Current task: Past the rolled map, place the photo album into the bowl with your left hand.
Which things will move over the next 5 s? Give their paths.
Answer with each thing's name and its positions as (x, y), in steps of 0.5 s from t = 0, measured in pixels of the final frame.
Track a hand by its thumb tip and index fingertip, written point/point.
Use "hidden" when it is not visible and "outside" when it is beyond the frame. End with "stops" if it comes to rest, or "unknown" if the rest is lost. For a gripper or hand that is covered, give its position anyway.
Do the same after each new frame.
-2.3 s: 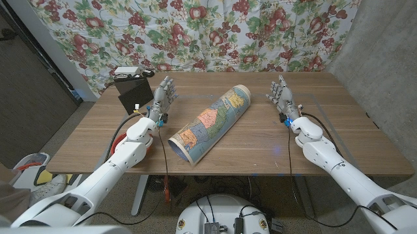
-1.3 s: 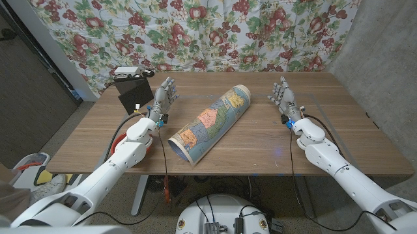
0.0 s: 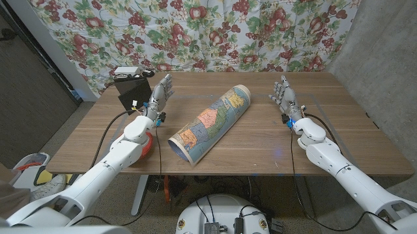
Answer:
left robot hand: (170, 76)/(169, 75) (170, 74)/(169, 75) (170, 73)/(165, 72) (170, 73)/(161, 70) (167, 73)/(156, 69) (164, 73)/(152, 66) (162, 74)/(149, 64) (160, 74)/(145, 62) (157, 75)/(142, 60) (155, 75)/(138, 59) (153, 76)/(135, 60)

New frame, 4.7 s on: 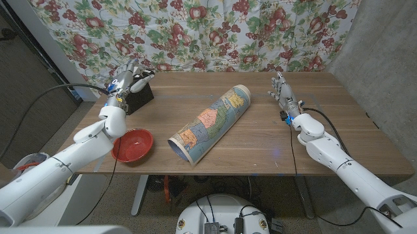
left robot hand: (154, 75)/(137, 59) (152, 77)/(134, 60) (151, 77)/(133, 60) (150, 77)/(132, 60) (149, 78)/(131, 60) (147, 78)/(130, 60) (147, 79)/(128, 60) (146, 79)/(127, 61) (146, 77)/(128, 60) stops

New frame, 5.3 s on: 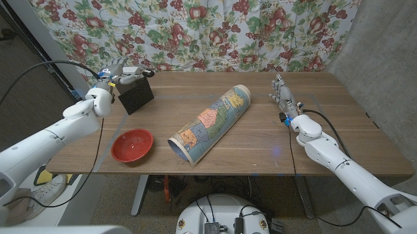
left robot hand: (143, 76)/(127, 59) (142, 77)/(127, 59) (141, 77)/(127, 60) (141, 78)/(128, 61) (141, 78)/(128, 62) (142, 79)/(129, 63) (143, 79)/(131, 64) (144, 80)/(133, 65) (144, 81)/(135, 66) (145, 81)/(137, 66) (145, 82)/(139, 68)

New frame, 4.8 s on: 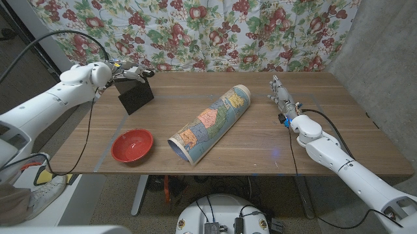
left robot hand: (145, 82)/(138, 67) (144, 83)/(139, 68) (143, 84)/(140, 70) (142, 86)/(140, 71) (142, 88)/(140, 73) (142, 90)/(139, 75) (142, 90)/(139, 76) stops

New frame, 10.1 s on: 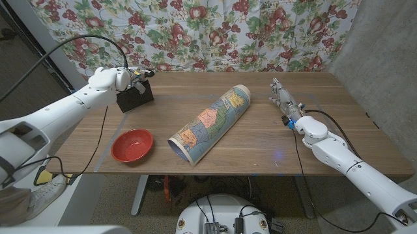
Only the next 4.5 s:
black photo album: (134, 95) (136, 91) (139, 88) (141, 85) (140, 84) (139, 82) (139, 80) (141, 78) (143, 79) (146, 79)
left robot hand: (141, 93)/(139, 84) (145, 91)/(142, 81) (148, 88)/(145, 78) (149, 86)/(147, 75) (146, 87)/(146, 74) (143, 87)/(145, 73) (142, 88)/(145, 72) (142, 89)/(146, 72) (144, 91)/(148, 73) (146, 94)/(149, 74)
right robot hand: (275, 79)/(271, 85) (276, 78)/(272, 84) (277, 77)/(274, 84) (279, 77)/(275, 83) (279, 76)/(276, 83) (280, 77)/(276, 84) (280, 76)/(277, 83) (279, 77)/(276, 83) (281, 76)/(278, 82) (284, 75)/(280, 81)

